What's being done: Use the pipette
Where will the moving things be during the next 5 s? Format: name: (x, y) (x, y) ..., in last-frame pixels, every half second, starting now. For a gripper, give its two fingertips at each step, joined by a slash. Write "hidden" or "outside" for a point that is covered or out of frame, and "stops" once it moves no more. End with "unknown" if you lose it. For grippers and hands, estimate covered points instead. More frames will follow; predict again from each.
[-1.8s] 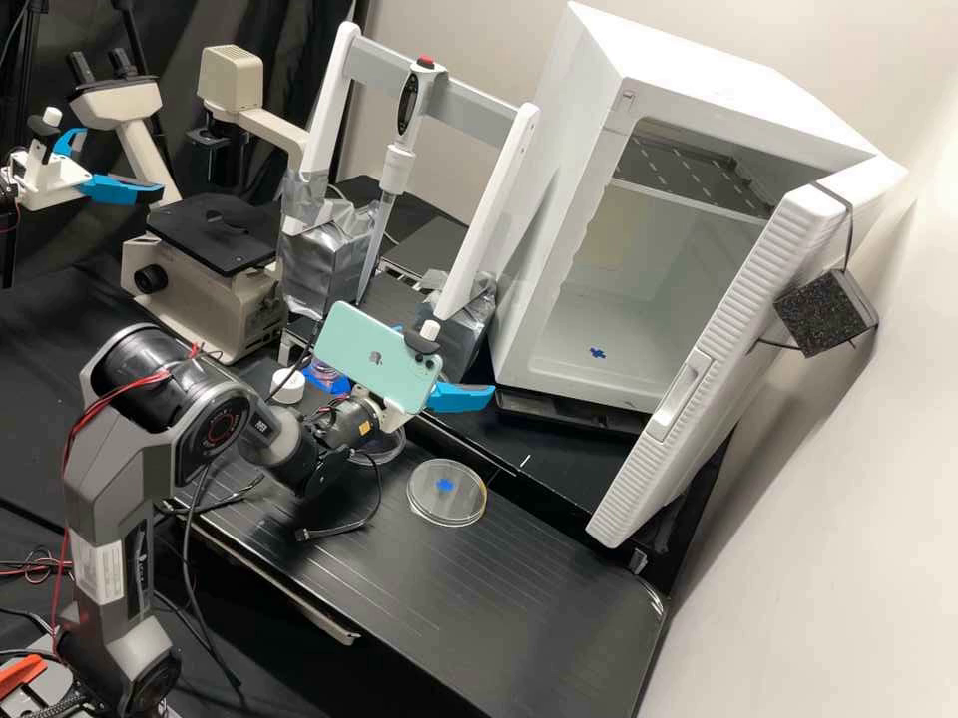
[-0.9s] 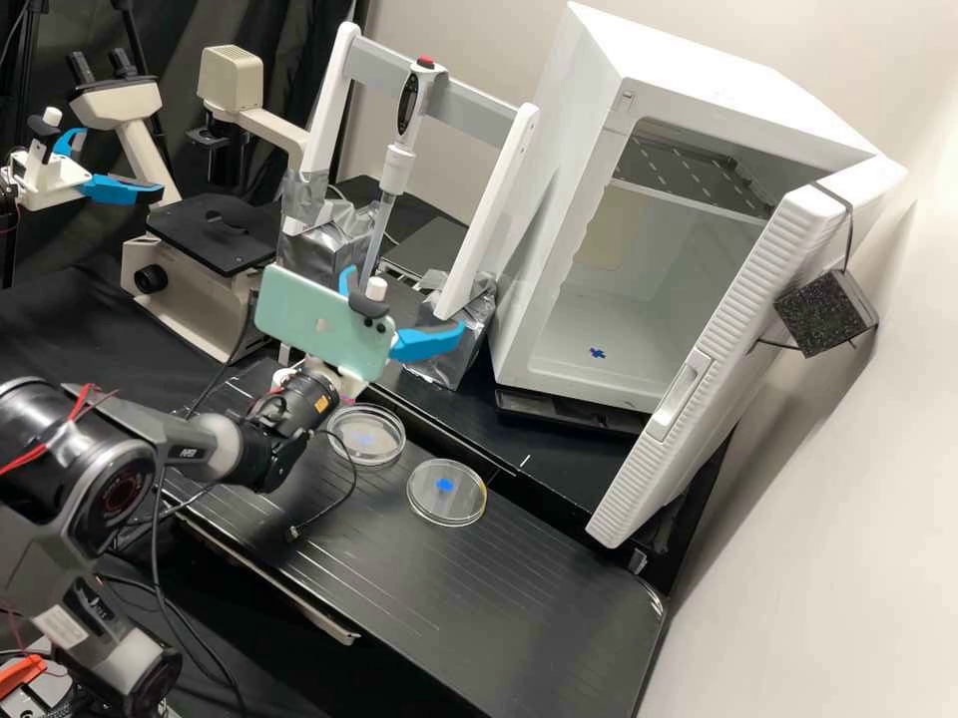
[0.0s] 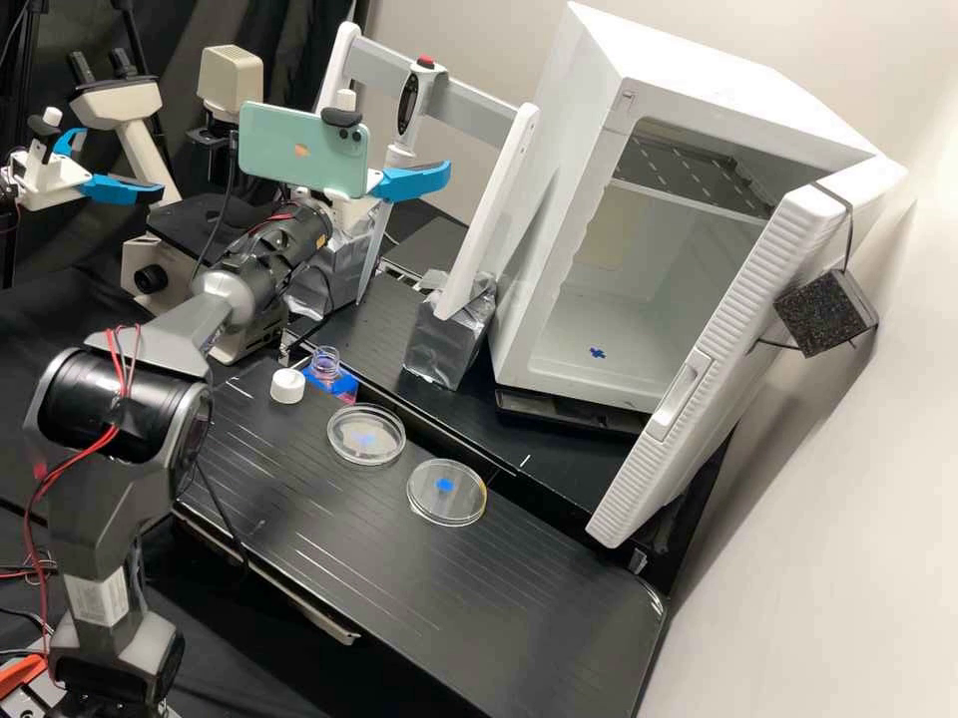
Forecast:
white pipette with red button: (397, 168) (397, 168) (397, 168) (397, 168) (398, 168) (400, 169) (398, 167) (393, 153) (403, 150) (395, 158) (370, 181)
robot's right gripper: (445, 171)/(340, 140) (423, 161)/(402, 154) (426, 163)/(405, 157) (427, 164)/(406, 157) (427, 164)/(406, 157) (427, 165)/(406, 159) (424, 163)/(402, 157) (416, 154)/(395, 147) (439, 132)/(416, 124) (433, 150)/(409, 138) (387, 169)/(363, 159)

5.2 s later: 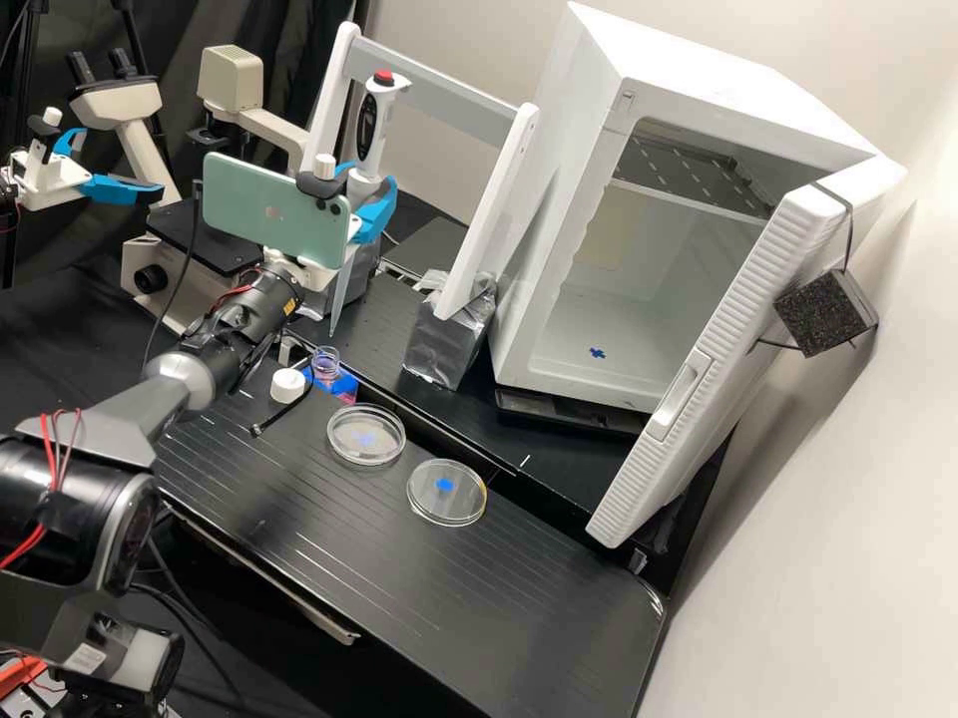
white pipette with red button: (361, 194) (367, 206) (367, 216) (378, 239) (369, 261) (354, 265) (345, 283) (344, 293) (346, 250) (358, 210) (388, 220)
robot's right gripper: (390, 190)/(366, 180) (394, 205)/(372, 194) (392, 211)/(370, 200) (409, 237)/(388, 224) (394, 265)/(373, 253) (377, 253)/(356, 242) (367, 289)/(347, 279) (368, 299)/(348, 289) (370, 239)/(348, 229) (381, 203)/(357, 192) (416, 214)/(392, 206)

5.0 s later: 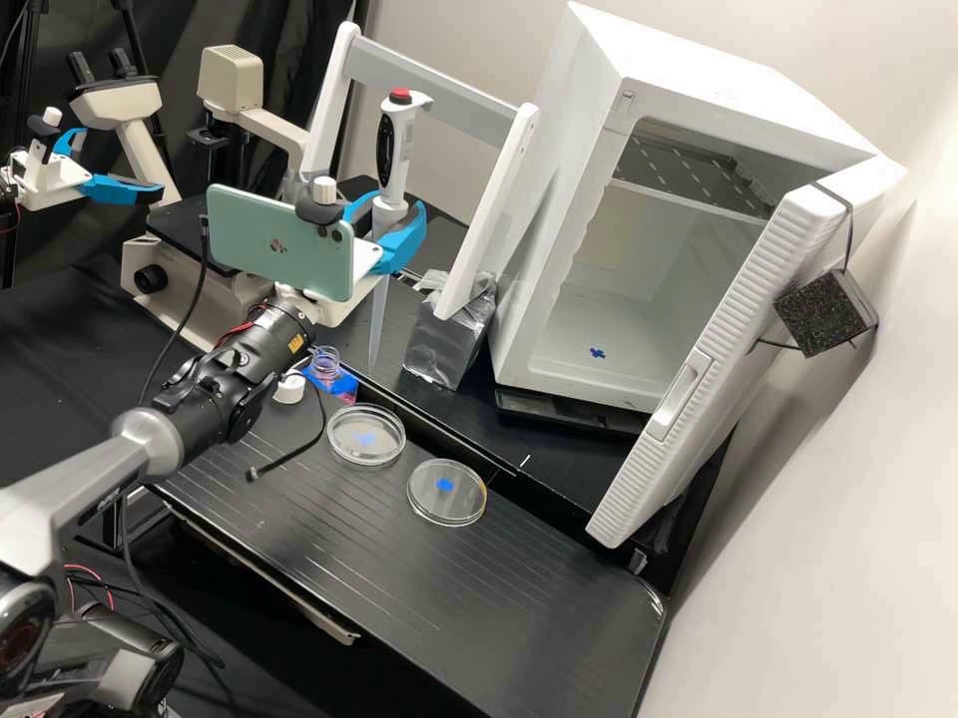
white pipette with red button: (388, 220) (379, 251) (380, 251) (390, 251) (401, 250) (406, 245) (395, 218) (380, 127) (410, 132) (406, 144) (402, 157)
robot's right gripper: (416, 214)/(392, 206) (405, 242)/(381, 237) (406, 242)/(382, 237) (430, 254)/(407, 248) (439, 252)/(415, 242) (439, 246)/(415, 237) (425, 210)/(401, 202) (410, 122)/(384, 115) (442, 123)/(418, 118) (444, 142)/(421, 135) (430, 163)/(407, 157)

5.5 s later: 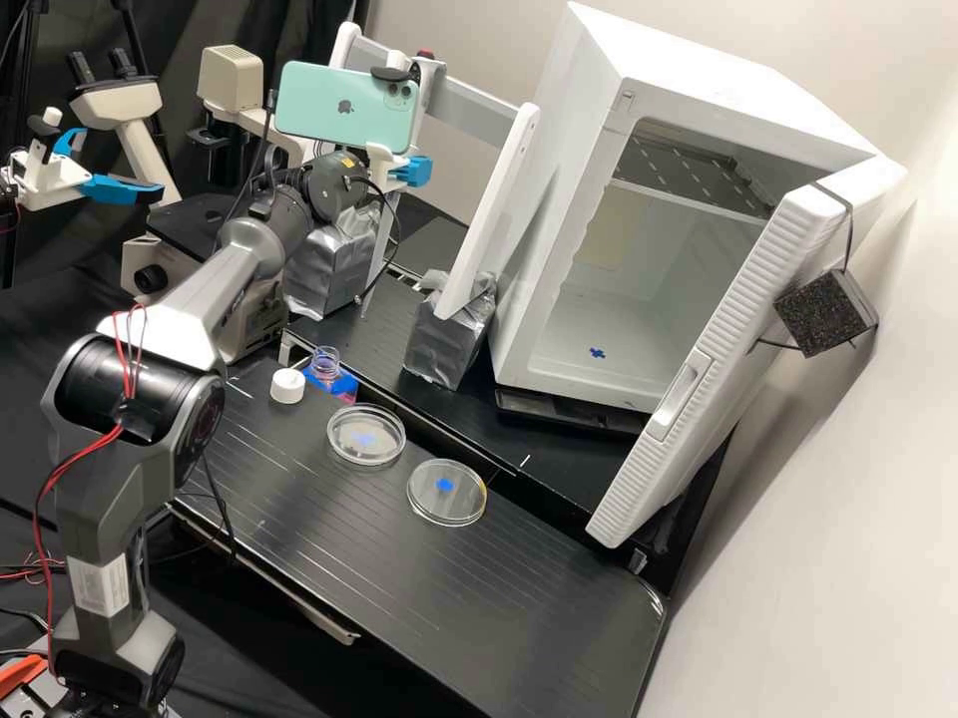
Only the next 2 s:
robot's right gripper: (426, 160)/(404, 154) (461, 169)/(354, 141) (449, 171)/(342, 152) (447, 197)/(333, 159) (461, 259)/(341, 184)

